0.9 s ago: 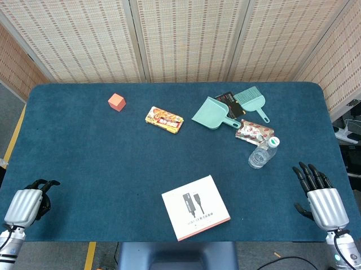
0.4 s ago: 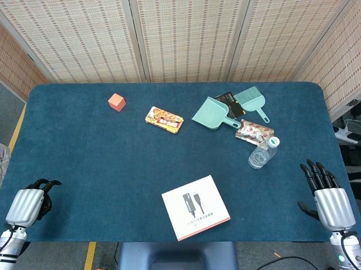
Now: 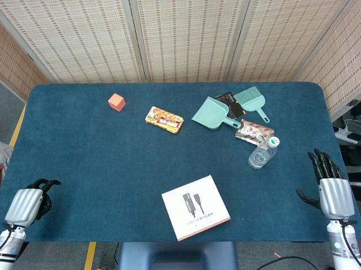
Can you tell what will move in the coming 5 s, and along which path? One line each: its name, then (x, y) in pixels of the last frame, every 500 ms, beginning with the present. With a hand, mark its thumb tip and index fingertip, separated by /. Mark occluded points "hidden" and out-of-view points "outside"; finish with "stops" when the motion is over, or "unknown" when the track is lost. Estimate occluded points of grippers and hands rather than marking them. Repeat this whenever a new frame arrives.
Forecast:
clear plastic water bottle: (263, 153) (263, 153) (263, 153) (262, 155) (259, 155) (256, 160) (251, 161) (260, 155) (259, 156) (256, 158) (267, 154)
right robot hand: (297, 190)/(309, 152) (276, 175)/(285, 140) (267, 168)/(275, 135) (260, 164)/(267, 144) (262, 169)/(261, 144) (260, 172)/(257, 148) (250, 172)/(250, 149) (259, 166)/(260, 144) (259, 167)/(258, 145) (254, 168)/(256, 147) (266, 164)/(267, 142)

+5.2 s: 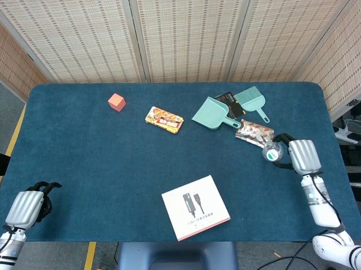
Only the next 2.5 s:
clear plastic water bottle: (272, 151) (257, 158) (260, 159) (259, 158) (265, 158) (262, 157)
right robot hand: (273, 163)/(272, 140) (259, 171)/(257, 147) (260, 171)/(259, 148) (259, 170)/(258, 147) (264, 168)/(265, 147) (272, 171)/(275, 139)

